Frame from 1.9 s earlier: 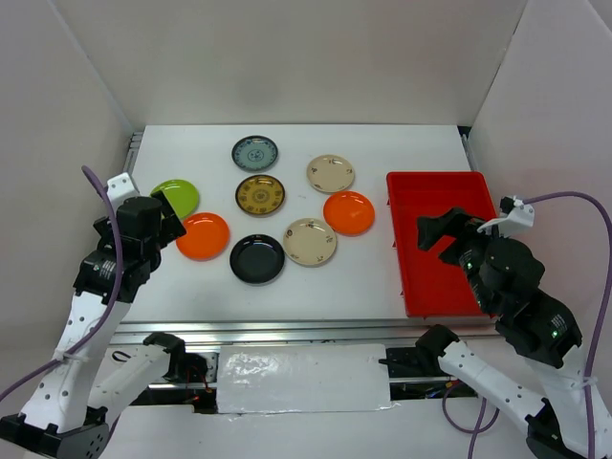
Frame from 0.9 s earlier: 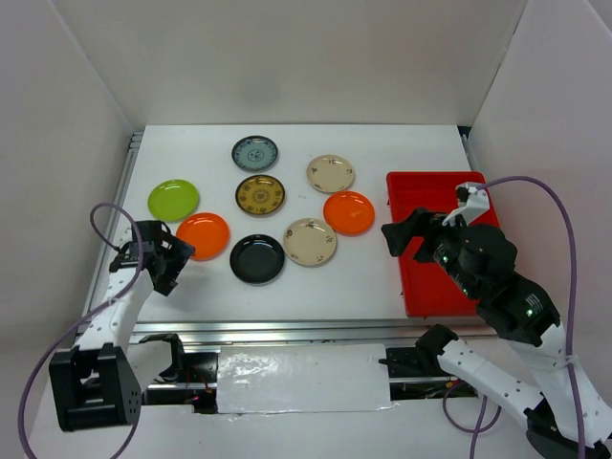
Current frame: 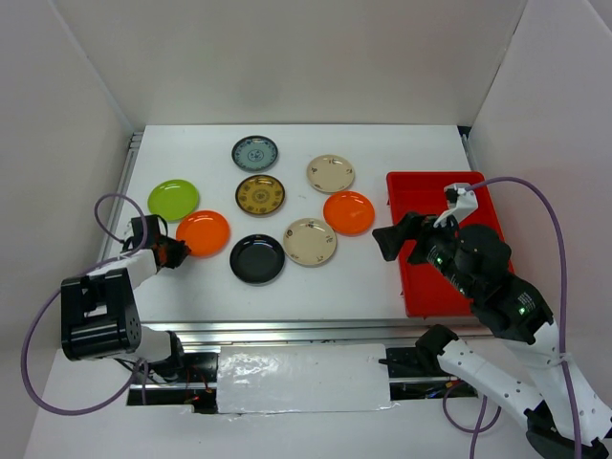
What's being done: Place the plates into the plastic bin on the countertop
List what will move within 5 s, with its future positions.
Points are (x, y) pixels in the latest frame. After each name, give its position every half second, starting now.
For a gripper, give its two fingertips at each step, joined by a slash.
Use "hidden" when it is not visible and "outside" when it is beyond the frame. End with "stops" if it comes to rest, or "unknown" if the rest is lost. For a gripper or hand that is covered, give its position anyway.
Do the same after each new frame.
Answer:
orange plate: (203, 233) (195, 220) (268, 215) (315, 201) (379, 194) (400, 203) (422, 213) (428, 215) stops
green plate: (173, 200) (173, 200) (173, 200) (173, 200) (173, 200) (173, 200) (173, 200) (175, 198) (179, 196) (206, 199) (275, 201)
robot's left gripper: (186, 253)/(188, 250) (178, 237)/(179, 235) (242, 221)/(244, 220) (257, 211)/(261, 209) (205, 204)/(229, 184) (186, 222)/(206, 199) (166, 238)/(181, 210) (163, 239)/(172, 211) (171, 211)/(171, 211) (194, 198)/(194, 198) (275, 202)/(275, 202)
robot's right gripper: (372, 228)/(404, 226) (356, 222)/(386, 221) (293, 202)/(315, 206) (305, 205)/(305, 205) (423, 208)/(423, 209) (438, 210)/(441, 233) (441, 182)/(451, 212) (395, 185)/(409, 205) (378, 190)/(394, 204) (344, 193)/(362, 203) (310, 203)/(330, 211)

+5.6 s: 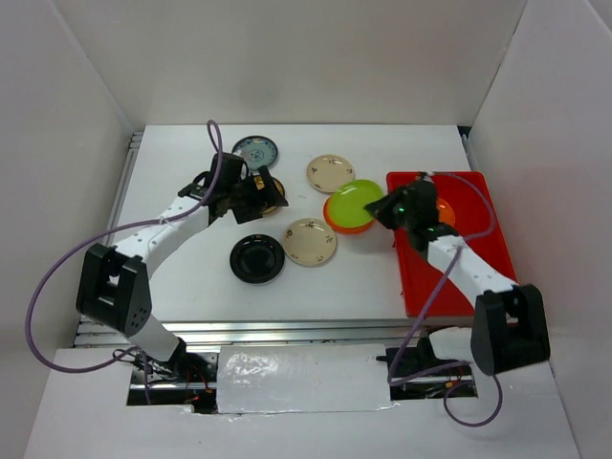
green plate: (356, 204) (405, 206) (432, 209) (430, 213) stops
black plate: (257, 258) (257, 258) (257, 258) (257, 258) (257, 258) (252, 254) (256, 249) (275, 246) (344, 227) (431, 211) (430, 214)
robot's left gripper: (261, 215)/(286, 202) (227, 233)/(256, 221) (215, 248)/(245, 237) (211, 265)/(240, 251) (222, 272)/(246, 259) (233, 259)/(235, 258) (223, 245)/(224, 244) (251, 245)/(253, 244) (234, 246)/(257, 233) (230, 252)/(254, 239) (228, 246)/(253, 231)
robot's right gripper: (369, 206)/(371, 207) (452, 221)/(452, 224) (444, 188)/(453, 217) (435, 205)/(446, 233) (360, 188)/(380, 194) (351, 207)/(370, 207) (302, 230)/(323, 231) (289, 237)/(296, 238) (388, 196)/(389, 197) (446, 216)/(447, 219) (447, 193)/(459, 221)

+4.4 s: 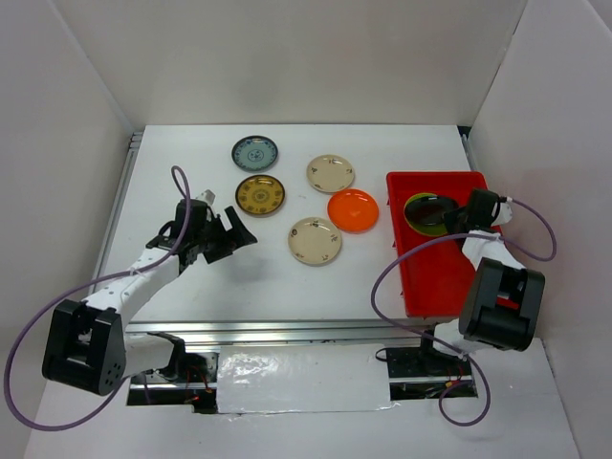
cream floral plate: (315, 241) (315, 241) (315, 241) (315, 241) (311, 235) (307, 227) (306, 216) (390, 211) (436, 212) (430, 212) (430, 212)
robot's left gripper: (231, 251)/(255, 238) (229, 247)/(253, 233) (229, 243)/(253, 228) (226, 237)/(250, 222) (219, 240)/(244, 226) (212, 239)/(237, 224) (209, 238)/(234, 222) (210, 238)/(235, 223) (213, 239)/(238, 224) (222, 237)/(244, 220) (242, 208)/(248, 203)
robot's right gripper: (446, 216)/(446, 217) (447, 194)/(459, 222) (407, 195)/(427, 219) (330, 231)/(355, 244) (325, 245)/(331, 249) (322, 247)/(322, 247) (333, 224)/(333, 224) (457, 213)/(457, 213) (449, 211)/(454, 239) (429, 198)/(439, 224) (364, 217)/(376, 228)

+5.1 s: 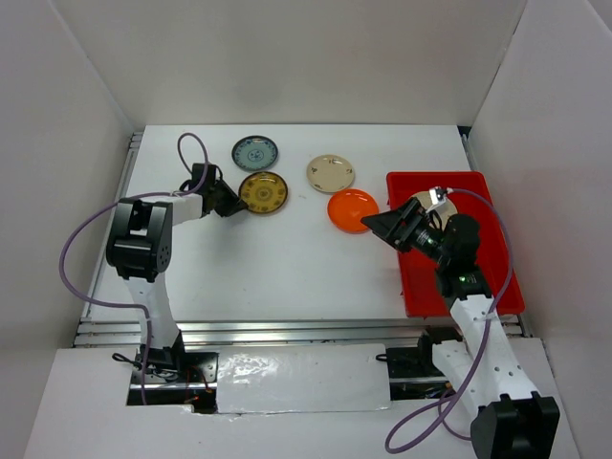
yellow patterned plate: (263, 192) (271, 210) (286, 216) (309, 206) (398, 205) (433, 211) stops
blue patterned plate: (254, 153) (254, 153) (254, 153) (254, 153) (254, 153) (254, 153) (254, 153) (258, 151) (267, 166) (293, 216) (317, 222)
robot's left gripper: (244, 207)/(246, 205) (243, 222)/(243, 222) (254, 227)/(254, 227) (248, 231)/(268, 219) (232, 226)/(256, 212) (232, 231)/(257, 218) (228, 203)/(247, 183) (240, 167)/(246, 156) (236, 185)/(236, 185) (268, 217)/(268, 217) (261, 226)/(280, 212)
robot's right gripper: (363, 218)/(374, 228) (321, 212)/(339, 220) (301, 222)/(318, 230) (308, 222)/(308, 222) (446, 203)/(446, 203) (445, 199)/(452, 228) (442, 205)/(451, 233) (403, 206)/(413, 226) (372, 197)/(385, 211) (315, 202)/(333, 211) (342, 217)/(342, 217)

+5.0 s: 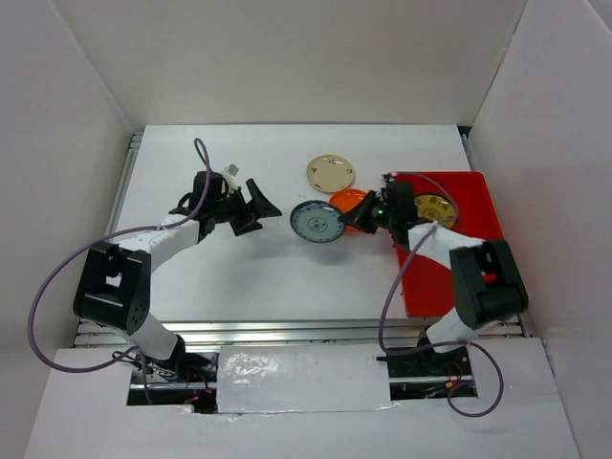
blue patterned plate: (318, 222) (424, 197) (432, 212) stops
orange plate: (353, 210) (353, 210) (353, 210) (349, 211) (330, 211) (321, 215) (343, 210) (432, 197) (433, 208) stops
robot's left gripper: (261, 226)/(280, 212) (295, 222)/(318, 213) (312, 224)/(336, 215) (327, 210)/(335, 207) (301, 220)/(301, 220) (295, 218)/(295, 218) (285, 215)/(308, 205) (288, 203)/(313, 192) (290, 195)/(314, 185) (297, 178)/(317, 168) (309, 174)/(309, 174)
robot's right gripper: (342, 217)/(342, 217) (448, 210)/(448, 210) (454, 201)/(464, 230) (444, 199)/(457, 226) (375, 206)/(394, 222) (338, 221)/(349, 226) (355, 214)/(355, 214) (453, 214)/(453, 214) (449, 193)/(458, 222) (417, 201)/(429, 224) (404, 202)/(417, 223)

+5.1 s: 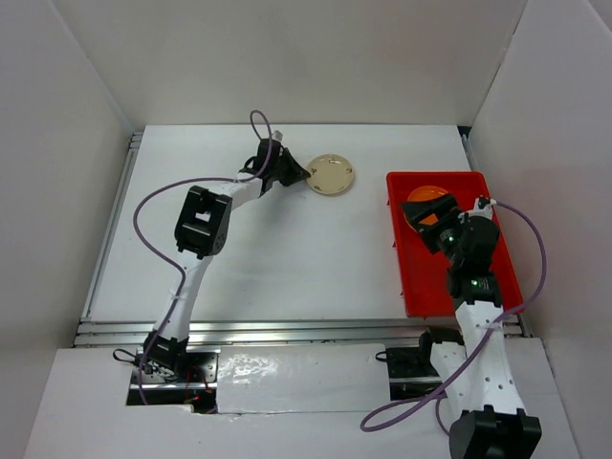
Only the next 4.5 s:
cream floral plate: (330, 174) (336, 186) (333, 194) (332, 205) (336, 210) (414, 200) (434, 209) stops
robot's left gripper: (308, 175)/(308, 175) (308, 183)/(308, 183) (308, 192)/(308, 192) (304, 204)/(304, 204) (293, 212)/(318, 201) (264, 212)/(291, 203) (258, 222)/(287, 216) (235, 224)/(267, 217) (157, 227)/(195, 211) (137, 260)/(176, 244)
robot's right gripper: (402, 202)/(415, 223) (355, 206)/(373, 223) (346, 211)/(365, 228) (360, 199)/(376, 219) (359, 209)/(359, 209) (452, 215)/(452, 216) (453, 193)/(461, 223) (434, 188)/(454, 214) (401, 217)/(438, 225) (422, 245)/(458, 249)

